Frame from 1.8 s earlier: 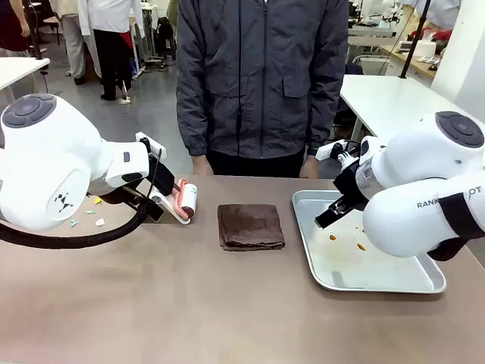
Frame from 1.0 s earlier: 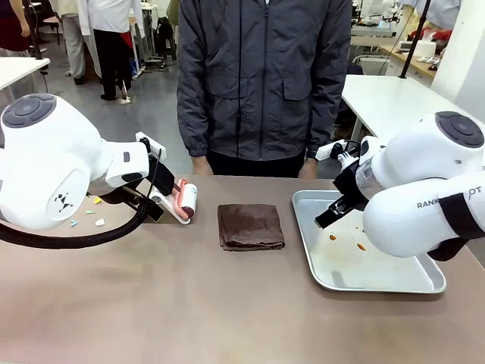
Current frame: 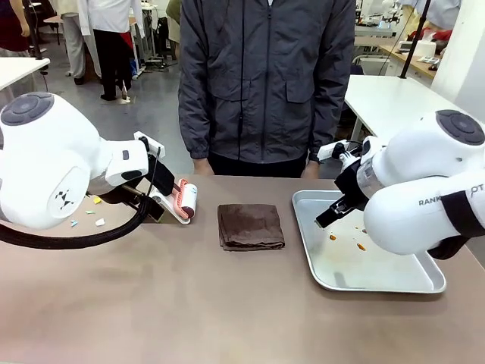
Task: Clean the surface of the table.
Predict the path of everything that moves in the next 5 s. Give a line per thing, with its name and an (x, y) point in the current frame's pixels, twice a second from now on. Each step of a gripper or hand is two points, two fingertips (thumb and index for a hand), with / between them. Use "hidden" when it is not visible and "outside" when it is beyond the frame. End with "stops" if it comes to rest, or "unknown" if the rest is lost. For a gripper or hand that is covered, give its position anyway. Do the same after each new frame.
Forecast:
robot's left gripper: (159, 220)/(132, 205) (139, 190)/(112, 194) (62, 168)/(58, 189) outside outside outside outside (30, 116)/(28, 146) (108, 128)/(85, 147) (138, 147)/(110, 164) (148, 156)/(120, 173)
robot's right gripper: (344, 208)/(318, 222) (357, 210)/(329, 206) (383, 207)/(368, 178) (465, 202)/(467, 162) outside outside outside (408, 200)/(391, 173) (335, 204)/(307, 185) (301, 226)/(270, 213) (295, 229)/(265, 215)

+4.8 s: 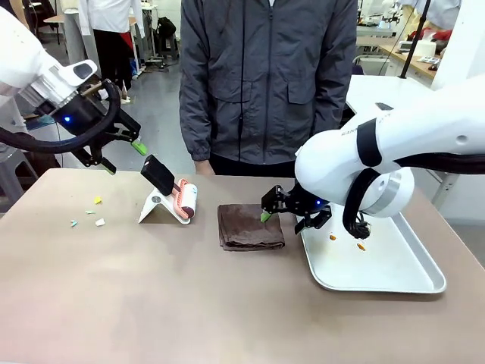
pink lint roller with black handle: (172, 189) (172, 189) (172, 189) (172, 189) (172, 189) (172, 189) (172, 189) (172, 189) (172, 188) (174, 184) (173, 170)
robot's left gripper: (146, 155)/(118, 172) (148, 156)/(120, 173) (158, 160)/(130, 177) (164, 162)/(136, 180) (167, 166)/(139, 183) (167, 166)/(139, 183) (160, 176)/(152, 181) (160, 173)/(153, 177) (161, 172)/(154, 176) (162, 167)/(155, 171) (163, 156)/(157, 161)
robot's right gripper: (294, 232)/(263, 219) (294, 230)/(263, 217) (289, 225)/(259, 214) (285, 221)/(255, 213) (282, 229)/(251, 222) (283, 228)/(252, 222) (271, 229)/(261, 227) (268, 228)/(261, 227) (265, 228)/(263, 227) (265, 228)/(263, 227) (264, 221)/(262, 220)

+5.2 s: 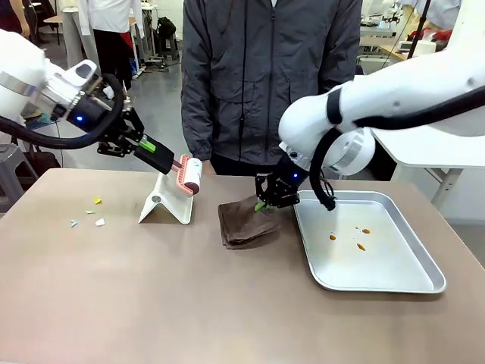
pink lint roller with black handle: (171, 165) (118, 183) (66, 201) (19, 211) (6, 200) (1, 196) stops
brown cloth: (249, 221) (298, 214) (348, 207) (399, 204) (436, 214) (448, 215) (446, 214) (446, 214) (446, 214) (446, 214) (435, 219)
hand on the left: (216, 179)/(210, 188) (216, 179)/(210, 188) (215, 179)/(209, 188) (216, 179)/(210, 188) (217, 179)/(211, 188) (216, 179)/(210, 188) (213, 177)/(207, 186) stops
hand on the right: outside outside outside (302, 180)/(308, 190) (304, 180)/(310, 190) (305, 180)/(311, 189) (304, 178)/(310, 187) (308, 163)/(318, 176) (316, 148)/(336, 167) (322, 148)/(348, 170) (322, 147)/(349, 170)
robot's left gripper: (154, 151)/(149, 157) (113, 149)/(110, 156) (33, 180)/(33, 189) outside outside stops
robot's right gripper: (259, 212)/(257, 210) (261, 196)/(259, 194) (330, 203)/(330, 201) (411, 186)/(412, 183) (467, 198)/(469, 195) (464, 199)/(466, 197) (464, 199)/(466, 196) (464, 199)/(466, 196) (464, 199)/(466, 196) (464, 199)/(466, 196) (455, 205)/(456, 203)

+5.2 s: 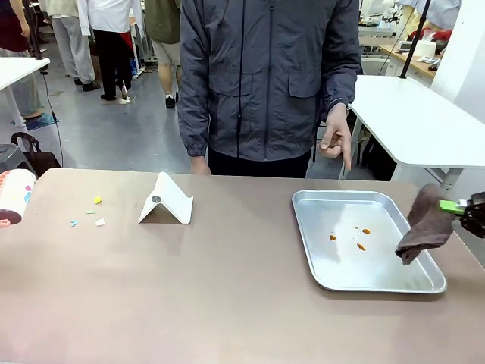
brown cloth: (427, 223) (413, 227) (397, 226) (384, 232) (372, 234) (353, 235) (333, 237) (335, 237) (351, 235) (367, 234) (382, 220)
hand on the left: (211, 176)/(205, 185) (211, 176)/(205, 185) (211, 176)/(205, 185) (209, 176)/(203, 186) (201, 179)/(195, 188) (193, 184)/(187, 193) (190, 187)/(184, 196) (195, 186)/(188, 195) (205, 182)/(199, 192) (216, 179)/(210, 188) (221, 178)/(215, 187)
hand on the right: (321, 147)/(349, 170) (319, 146)/(345, 169) (318, 146)/(343, 169) (314, 148)/(336, 170) (305, 162)/(319, 176) (298, 177)/(305, 185) (297, 181)/(302, 189) (300, 182)/(305, 190) (306, 180)/(311, 189) (312, 179)/(317, 188) (315, 180)/(320, 189)
robot's right gripper: (440, 208)/(441, 206) (418, 219)/(417, 218) (403, 213)/(402, 212) (385, 230)/(383, 230) (372, 233)/(370, 232) (348, 233)/(346, 232) (325, 236)/(324, 235) (328, 236)/(327, 235) (361, 235)/(360, 234) (382, 229)/(381, 228) (386, 208)/(386, 206)

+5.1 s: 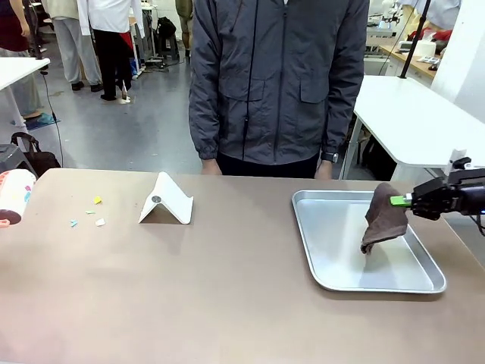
pink lint roller with black handle: (1, 196) (1, 196) (1, 196) (1, 196) (1, 196) (3, 198) (13, 203) (28, 210) (37, 213) (50, 210) (72, 204)
brown cloth: (385, 217) (408, 210) (417, 210) stops
robot's left gripper: outside outside outside outside outside outside outside outside (5, 209)/(1, 217) (22, 207)/(18, 214) (53, 199)/(49, 207)
robot's right gripper: (391, 205)/(391, 203) (417, 194)/(418, 191) (426, 193)/(428, 190) stops

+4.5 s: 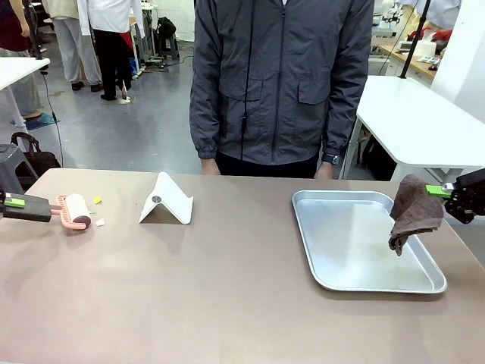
pink lint roller with black handle: (50, 210) (72, 204) (93, 199) (64, 199) (34, 199) (10, 210) (1, 226) (1, 225) (13, 208) (29, 186) (76, 170)
brown cloth: (416, 211) (416, 211) (416, 211) (416, 211) (416, 211) (416, 211) (416, 211) (416, 211) (396, 206) (372, 200) (327, 204)
robot's left gripper: (22, 207)/(18, 214) (53, 199)/(49, 207) (72, 195)/(68, 202) (64, 191)/(61, 198) (10, 178)/(10, 186) outside outside outside outside outside (42, 139)/(40, 148)
robot's right gripper: (425, 194)/(426, 191) (425, 194)/(427, 191) (425, 194)/(427, 191) (425, 194)/(427, 191) (425, 194)/(426, 191) (425, 193)/(427, 191) (425, 193)/(427, 191) (425, 193)/(427, 191) (425, 193)/(427, 191) (402, 188)/(403, 186) (321, 173)/(320, 170)

